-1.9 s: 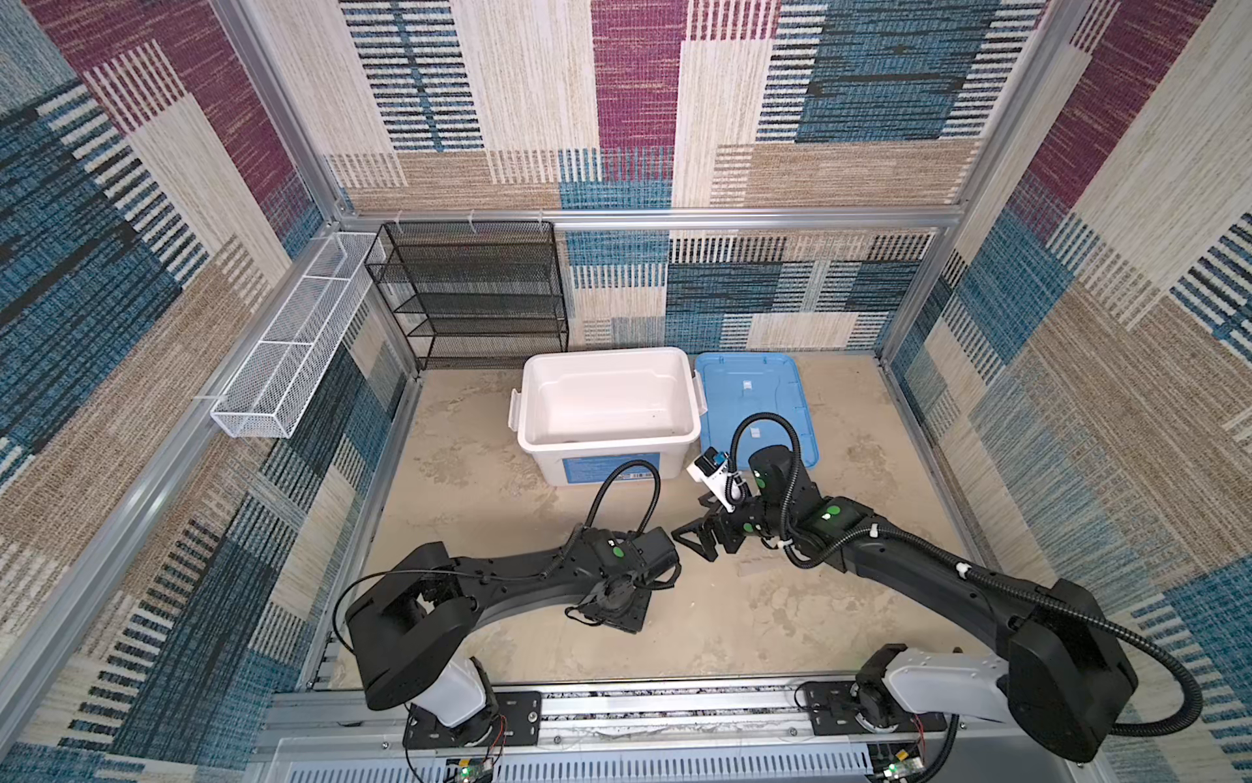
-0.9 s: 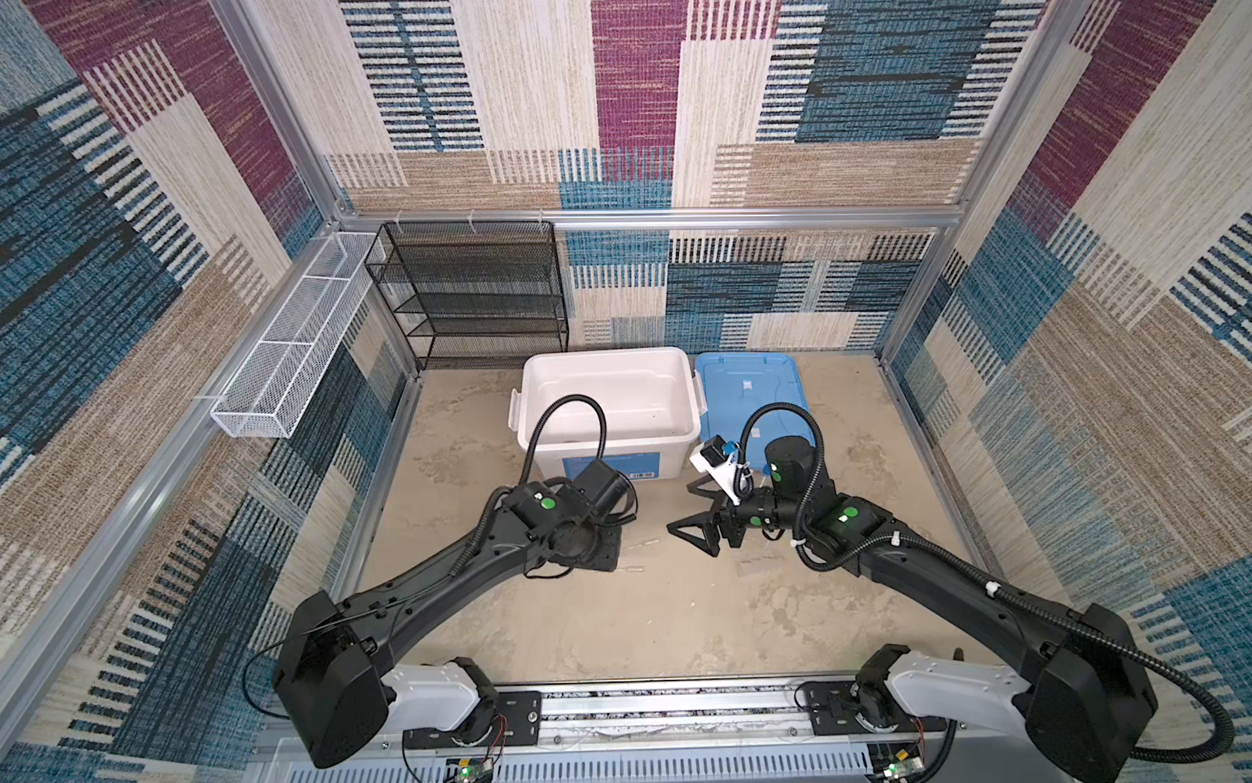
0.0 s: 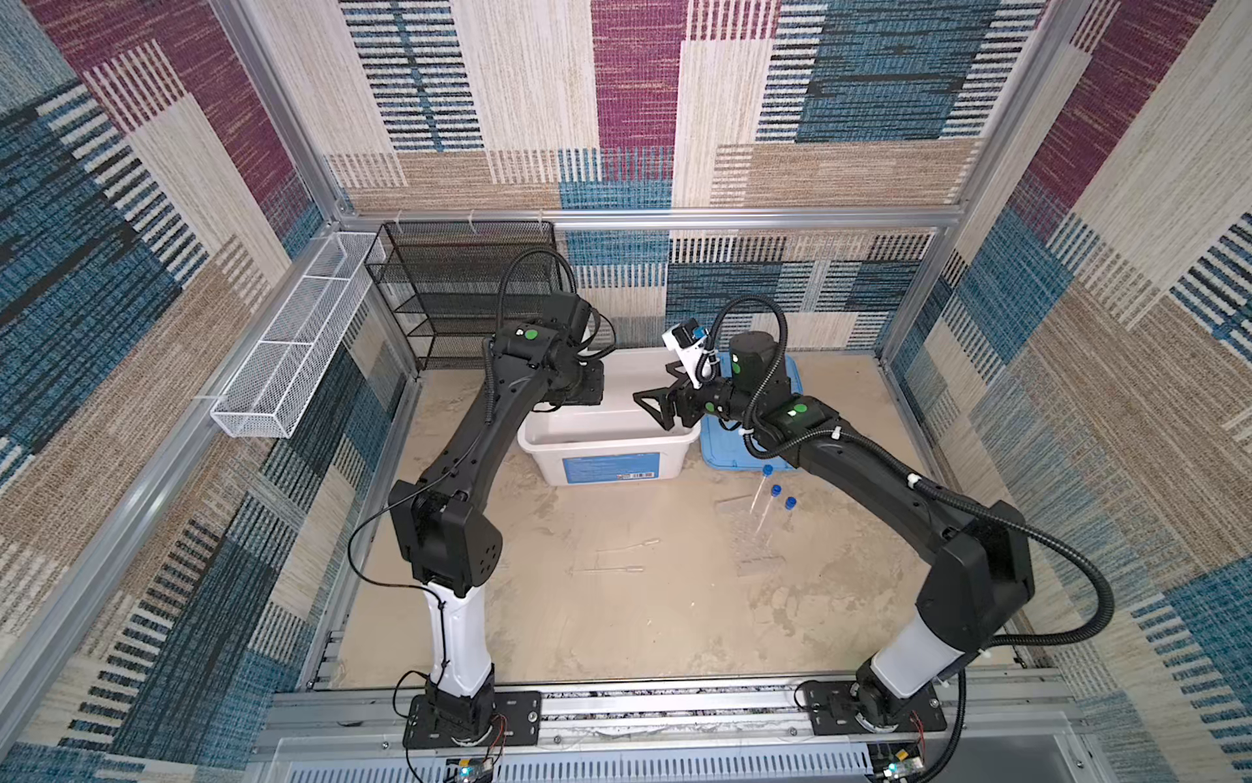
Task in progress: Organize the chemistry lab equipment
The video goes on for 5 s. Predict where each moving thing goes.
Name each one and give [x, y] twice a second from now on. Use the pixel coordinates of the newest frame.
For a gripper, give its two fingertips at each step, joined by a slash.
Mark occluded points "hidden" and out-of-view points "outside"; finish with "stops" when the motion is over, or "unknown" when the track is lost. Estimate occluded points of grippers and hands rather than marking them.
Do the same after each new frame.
robot's left gripper: [577, 396]/[599, 395] [578, 395]/[598, 395] [582, 418]/[601, 418] [584, 430]/[602, 430] [586, 436]/[604, 435] [585, 437]/[604, 437] [580, 432]/[609, 431] [572, 411]/[616, 408] [571, 398]/[620, 397] [563, 444]/[610, 458] [612, 523]/[648, 542]
robot's right gripper: [634, 397]/[666, 369] [624, 391]/[656, 366] [621, 397]/[652, 372] [622, 400]/[652, 376] [624, 403]/[653, 380] [629, 407]/[659, 384] [631, 403]/[660, 381] [641, 402]/[671, 378] [658, 408]/[692, 376] [675, 458]/[706, 420] [682, 506]/[707, 473]

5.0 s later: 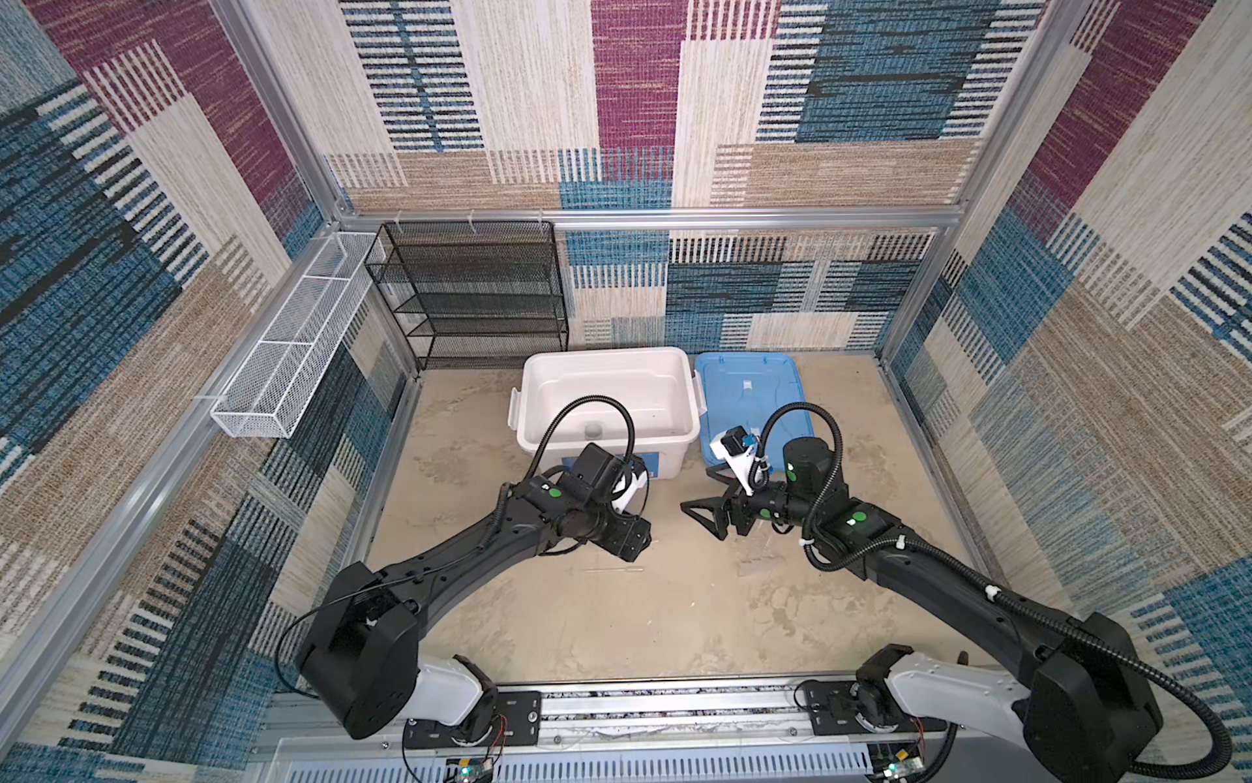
clear plastic pipette: [630, 544] hidden hidden hidden hidden hidden hidden hidden [644, 491] hidden hidden
robot's left gripper: [612, 523]/[648, 542] [630, 530]/[657, 546] [638, 536]/[659, 550] [642, 534]/[652, 541] [634, 531]/[645, 539] [628, 527]/[636, 533] [635, 529]/[639, 532] [639, 504]/[641, 506] [672, 434]/[674, 435] [673, 378]/[674, 378] [675, 391]/[676, 391]
robot's right gripper: [682, 506]/[707, 473] [684, 508]/[710, 478] [685, 507]/[712, 478] [686, 506]/[714, 476] [686, 505]/[714, 476] [686, 505]/[714, 476] [685, 506]/[714, 477] [689, 494]/[718, 466] [702, 445]/[742, 419] [704, 380]/[745, 366] [694, 384]/[734, 369]

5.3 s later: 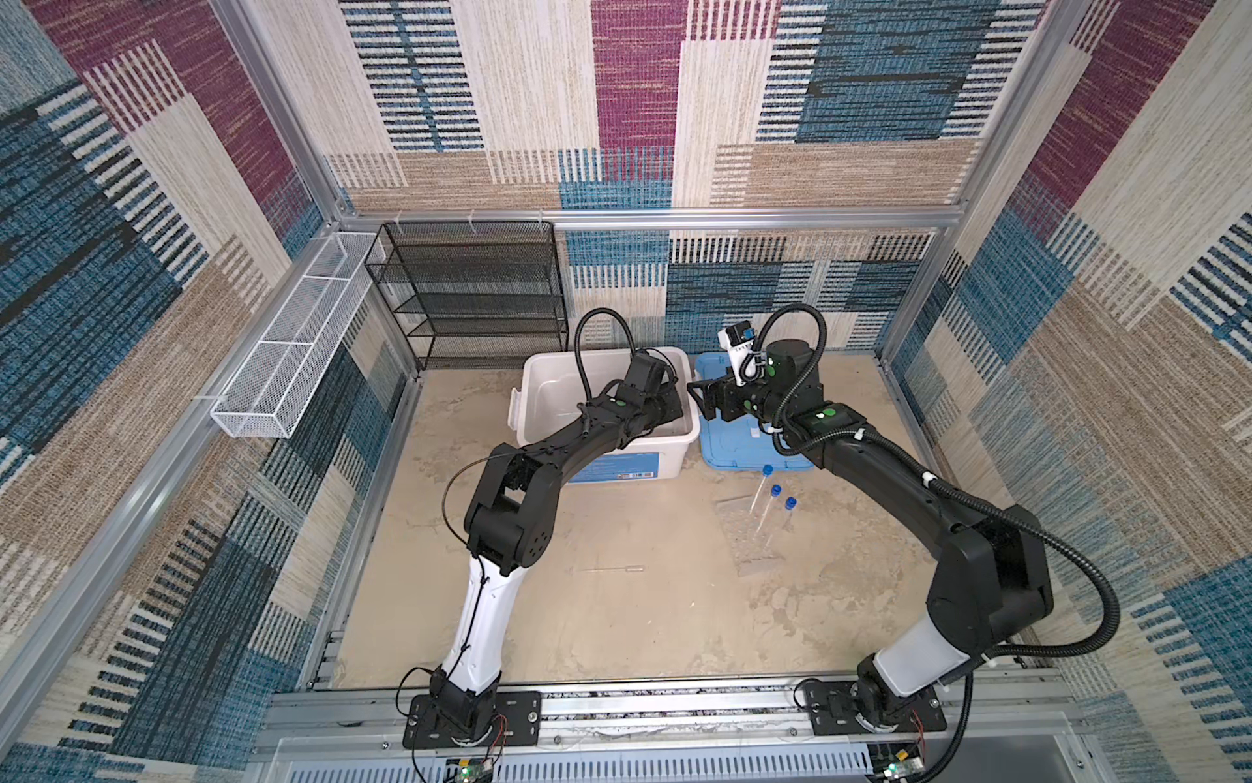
robot's left gripper: [672, 404]/[674, 404] [671, 423]/[675, 421] [666, 428]/[679, 423] [658, 407]/[689, 398] [633, 381]/[675, 376] [608, 431]/[646, 459] [616, 533]/[629, 574] [629, 560]/[634, 588] stops
robot's right gripper: [689, 386]/[726, 371] [680, 392]/[713, 376] [677, 395]/[709, 380] [679, 389]/[711, 372] [697, 388]/[732, 366] [711, 464]/[736, 430] [690, 526]/[709, 489] [692, 537]/[712, 498] [694, 531]/[716, 493] stops

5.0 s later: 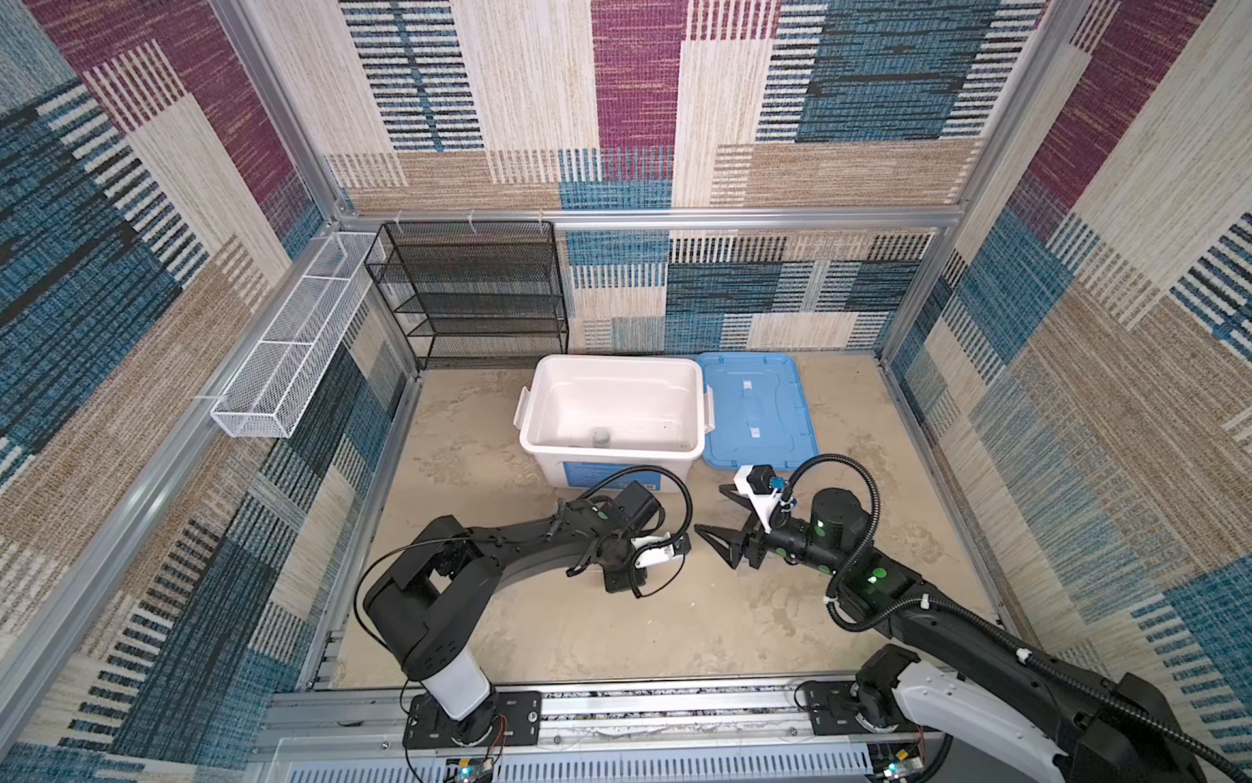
robot's left gripper: [636, 567]/[637, 579] [637, 569]/[638, 574] [649, 540]/[650, 543] [660, 469]/[661, 470] [672, 390]/[673, 390] [679, 366]/[680, 366] [677, 392]/[677, 392] [674, 413]/[674, 413] [672, 422]/[673, 422] [664, 427]/[676, 426] [648, 398]/[685, 397]
robot's right gripper: [695, 527]/[719, 491] [696, 526]/[720, 490] [696, 522]/[719, 482] [693, 473]/[722, 435] [700, 401]/[732, 372] [692, 370]/[725, 350] [682, 378]/[714, 362] [683, 386]/[713, 367] [682, 394]/[710, 373] [682, 394]/[710, 374] [683, 386]/[720, 363]

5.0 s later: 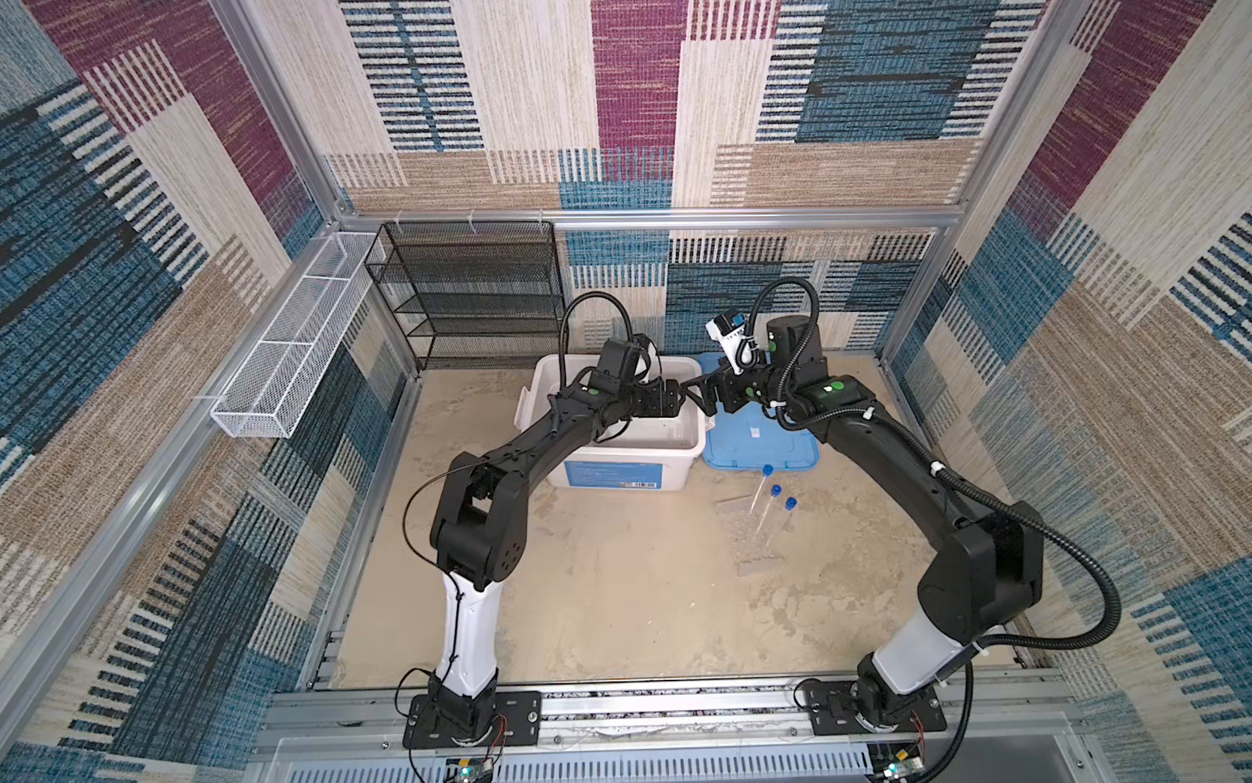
blue plastic lid: [755, 409] [755, 409] [755, 409] [755, 409] [755, 409] [755, 409] [758, 413] [765, 403] [783, 372] [794, 332] [784, 311]
robot's left gripper: [649, 398]/[685, 398] [633, 376]/[676, 375] [633, 409]/[673, 410] [649, 435]/[688, 430] [672, 455]/[714, 455] [676, 460]/[719, 460] [675, 460]/[718, 461] [670, 463]/[714, 464] [668, 451]/[712, 455] [655, 409]/[698, 420] [670, 377]/[710, 393]
robot's right gripper: [683, 386]/[720, 363] [711, 367]/[754, 350] [754, 365]/[796, 364] [803, 406]/[836, 413] [805, 417]/[823, 421] [808, 423]/[817, 425] [808, 421]/[811, 421] [820, 411]/[822, 411] [845, 383]/[847, 384] [880, 343]/[882, 343] [860, 324]/[861, 324]

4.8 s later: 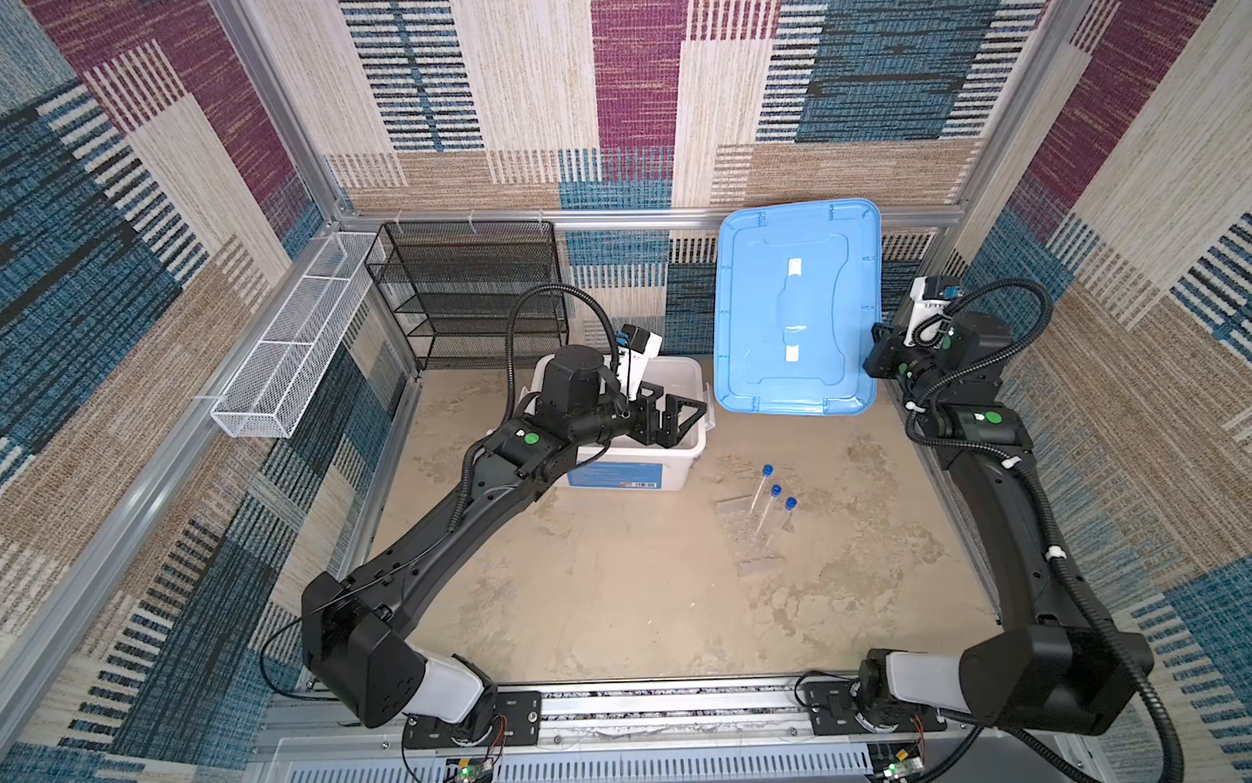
blue plastic lid: [796, 307] [767, 317] [746, 326] [740, 332] [723, 330] [687, 316] [639, 321] [632, 346] [642, 377] [634, 396] [632, 403]
robot's left gripper: [662, 391]/[703, 407] [680, 373]/[714, 387] [684, 375]/[706, 382] [672, 374]/[693, 376] [677, 379]/[682, 379] [653, 370]/[658, 371] [566, 355]/[573, 358] [576, 380]/[581, 385] [602, 402]/[606, 407] [609, 416]/[621, 429] [615, 442]/[630, 456]
robot's right gripper: [875, 327]/[877, 327] [841, 334]/[843, 334] [824, 340]/[825, 339] [814, 346]/[816, 346] [808, 346]/[809, 346] [783, 340]/[810, 340] [748, 275]/[775, 279] [702, 278]/[727, 282] [694, 323]/[720, 330] [693, 363]/[716, 372] [693, 390]/[715, 399]

